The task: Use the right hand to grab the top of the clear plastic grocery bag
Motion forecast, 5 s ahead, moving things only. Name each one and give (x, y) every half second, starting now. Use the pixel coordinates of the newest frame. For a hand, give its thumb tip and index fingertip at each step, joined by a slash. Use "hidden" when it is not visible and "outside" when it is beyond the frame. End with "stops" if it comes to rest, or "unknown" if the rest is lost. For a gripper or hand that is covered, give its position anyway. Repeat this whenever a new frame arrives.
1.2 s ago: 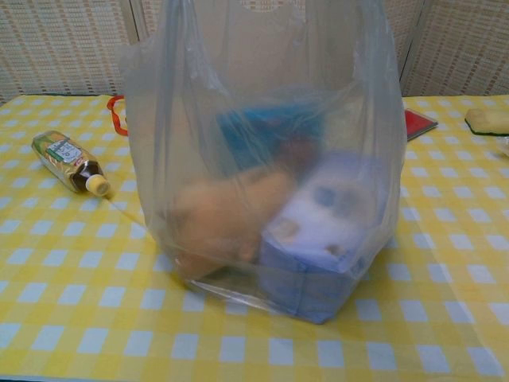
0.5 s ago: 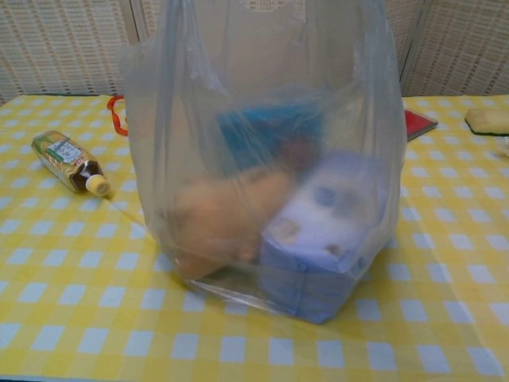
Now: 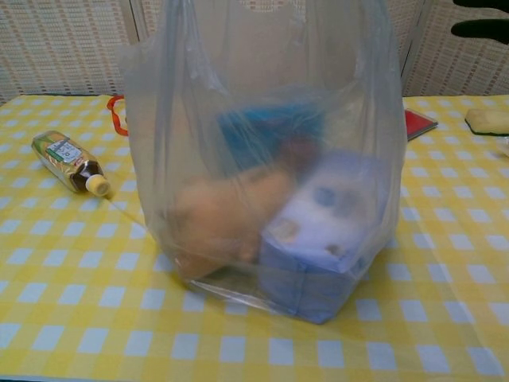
clear plastic grocery bag: (266, 155) (267, 155) (268, 155) (268, 156) (267, 163) (265, 170) (258, 172) (250, 170) (244, 170) (240, 167) (248, 166)
black five-fingered robot hand: (507, 0)/(455, 0) (470, 0)/(396, 0) (421, 0)/(342, 0) (368, 2)/(290, 0) (313, 6)/(246, 0) (256, 8)/(209, 0) (206, 8)/(171, 0) (189, 0)/(148, 0) (162, 0)/(115, 0) (155, 0)/(109, 0) (169, 0)/(129, 0)

